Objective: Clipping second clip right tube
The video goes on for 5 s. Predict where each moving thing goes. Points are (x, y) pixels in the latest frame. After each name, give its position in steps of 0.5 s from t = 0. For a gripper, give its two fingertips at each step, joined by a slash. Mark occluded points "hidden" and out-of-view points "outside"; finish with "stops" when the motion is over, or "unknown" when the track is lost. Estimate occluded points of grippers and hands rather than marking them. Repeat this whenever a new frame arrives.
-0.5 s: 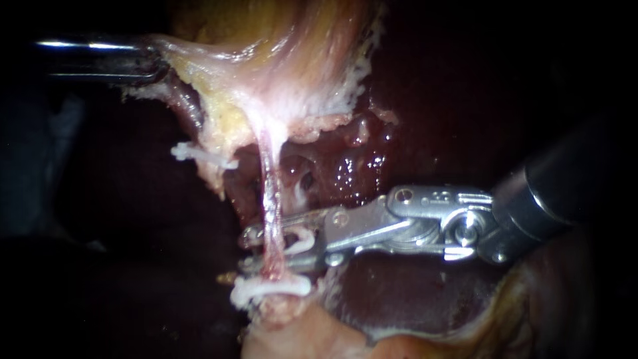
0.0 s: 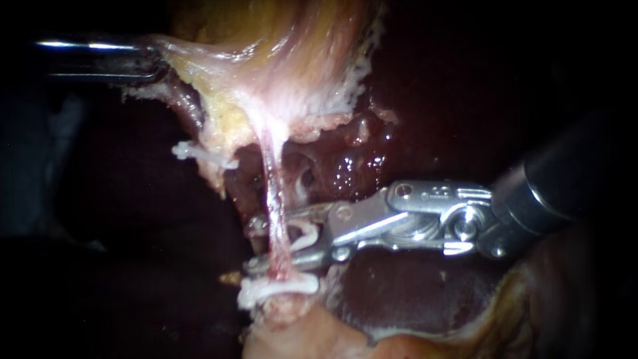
white surgical clip: (287, 240) (309, 222) (331, 204) (337, 198) (317, 203) (291, 219) (273, 243) (255, 266) (253, 277) (253, 270) (250, 250)
white surgical clip: (280, 287) (277, 268) (274, 249) (273, 241) (272, 240) (270, 243) (261, 254) (251, 265) (249, 273) (251, 271) (255, 265)
thin reddish tube: (276, 211) (276, 203) (275, 195) (275, 191) (274, 190) (272, 192) (265, 198) (258, 203) (257, 206) (259, 205) (262, 201)
right gripper: (247, 225)/(245, 267) (273, 205)/(269, 251) (298, 184)/(293, 234) (305, 177)/(300, 228) (287, 182)/(276, 234) (263, 197)/(247, 248) (239, 220)/(228, 273) (214, 242)/(210, 297) (210, 253)/(207, 310) (210, 251)/(210, 296) (209, 243)/(209, 260)

